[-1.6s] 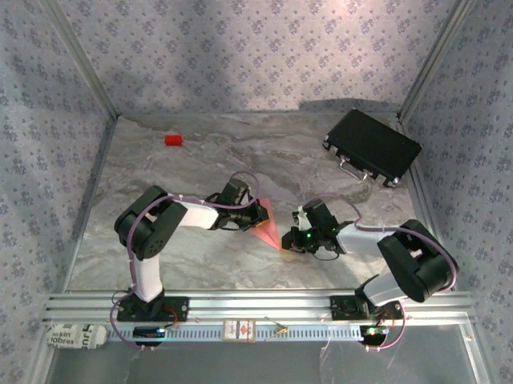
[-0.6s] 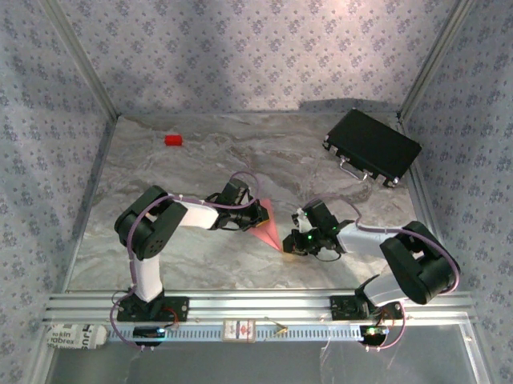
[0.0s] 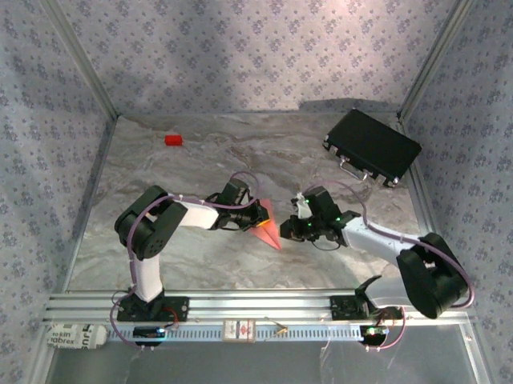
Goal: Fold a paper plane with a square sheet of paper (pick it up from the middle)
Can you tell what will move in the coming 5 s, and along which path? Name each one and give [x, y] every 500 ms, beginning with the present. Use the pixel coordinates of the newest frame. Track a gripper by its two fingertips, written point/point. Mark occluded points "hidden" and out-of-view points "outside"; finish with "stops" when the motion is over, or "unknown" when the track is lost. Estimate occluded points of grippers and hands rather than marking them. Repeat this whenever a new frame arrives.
robot's right gripper: [279, 234]/[279, 234] [267, 233]/[267, 233] [271, 238]/[271, 238] [277, 244]/[277, 244] [270, 237]/[271, 237] [276, 246]/[276, 246] [282, 248]/[282, 248] [270, 231]/[270, 231] [272, 235]/[272, 235] stops

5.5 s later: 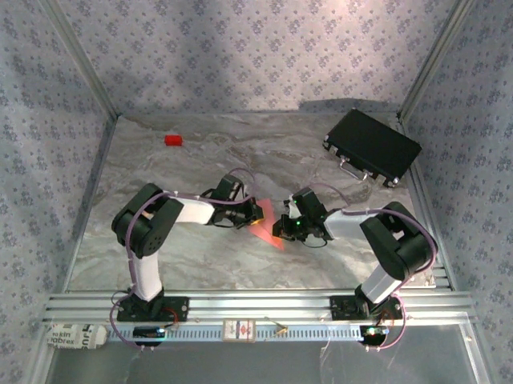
robot's left gripper: [263, 217]/[263, 217] [259, 213]/[259, 213] [256, 210]/[256, 210] [250, 203]/[250, 203] [246, 198]/[246, 198] [269, 216]/[269, 216] stops
robot's right gripper: [274, 234]/[274, 235] [276, 235]/[276, 235] [276, 235]/[276, 235] [277, 235]/[277, 235] [278, 236]/[278, 236] [279, 236]/[279, 236] [273, 231]/[273, 231] [282, 244]/[282, 244] [287, 248]/[287, 248] [295, 248]/[300, 251] [291, 248]/[296, 252]

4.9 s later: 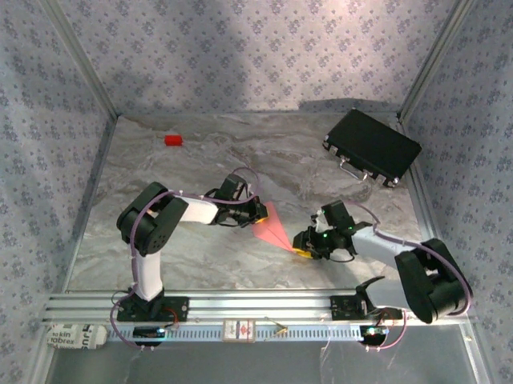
pink folded paper: [269, 225] [269, 225] [269, 225] [269, 225] [269, 225] [269, 225] [269, 225] [269, 225] [270, 223] [281, 211] [293, 194]
robot's left gripper: [268, 217]/[268, 217] [268, 217]/[268, 217] [268, 217]/[268, 217] [268, 216]/[268, 216] [268, 216]/[268, 216] [268, 216]/[268, 216] [268, 216]/[268, 216] [268, 216]/[268, 216] [265, 216]/[271, 213] [250, 204]/[259, 200] [219, 209]/[228, 203]
robot's right gripper: [292, 248]/[297, 252] [289, 248]/[294, 251] [289, 247]/[295, 250] [287, 244]/[293, 247] [286, 245]/[293, 249] [287, 246]/[293, 249] [285, 243]/[290, 246] [288, 245]/[289, 246] [289, 244]/[289, 244] [297, 229]/[297, 229] [316, 212]/[316, 212]

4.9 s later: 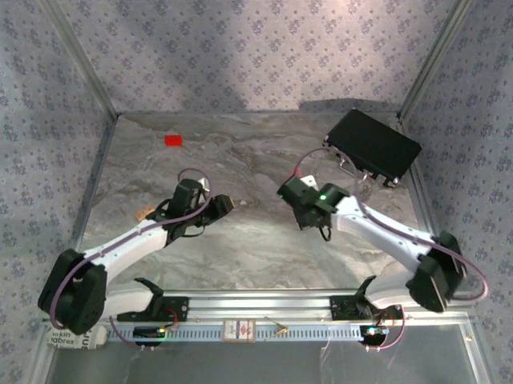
pink folded paper: [297, 189] [277, 214] [275, 217] [271, 220] [266, 225] [265, 229] stops
robot's left gripper: [222, 211]/[232, 205] [208, 209]/[217, 202] [216, 212]/[221, 208] [229, 218]/[231, 216] [248, 209]/[249, 208] [261, 213]/[261, 213] [258, 221]/[258, 221] stops
robot's right gripper: [314, 212]/[314, 212] [279, 235]/[284, 230] [289, 224]/[291, 224] [277, 236]/[278, 236] [261, 243]/[262, 244] [271, 224]/[275, 227] [277, 232]/[284, 237] [277, 234]/[283, 238] [273, 232]/[279, 237] [271, 233]/[278, 239] [269, 239]/[277, 245]

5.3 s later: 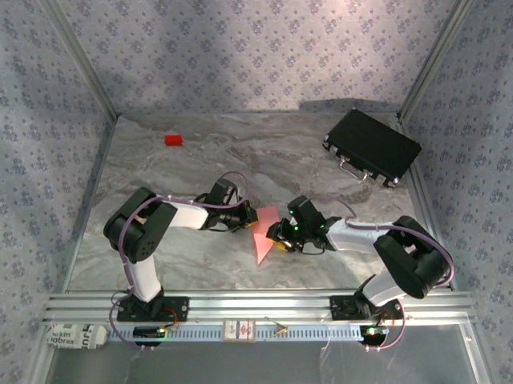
pink folded paper: [265, 230] [265, 230] [265, 229] [265, 229] [266, 229] [269, 229] [270, 229] [273, 228] [277, 227] stops
robot's left gripper: [258, 220]/[258, 220] [258, 220]/[258, 220] [258, 220]/[258, 220] [256, 221]/[258, 220] [258, 217]/[259, 217] [263, 227]/[263, 227] [264, 226]/[264, 226] [259, 224]/[264, 221] [264, 238]/[275, 243] [262, 241]/[272, 248] [264, 240]/[272, 247]
robot's right gripper: [268, 238]/[275, 243] [269, 227]/[276, 233] [268, 221]/[275, 225] [272, 223]/[273, 224] [279, 226]/[280, 226] [279, 225]/[280, 227] [276, 219]/[280, 223] [280, 223]/[280, 223] [285, 220]/[285, 220] stops

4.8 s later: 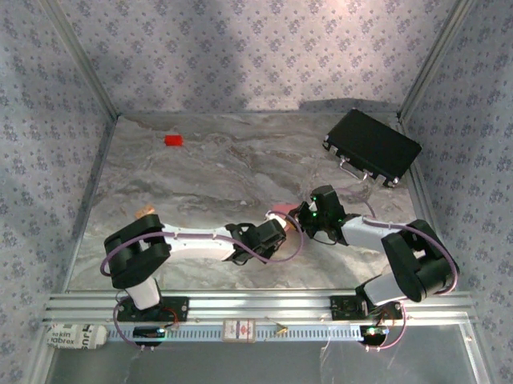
robot's right gripper: [285, 219]/[285, 219] [286, 219]/[286, 219] [286, 219]/[286, 219] [286, 218]/[286, 218] [289, 219]/[292, 222] [292, 221]/[296, 225] [289, 221]/[291, 223] [290, 222]/[290, 223] [289, 221]/[290, 222] [298, 220]/[306, 227] [301, 220]/[309, 228]

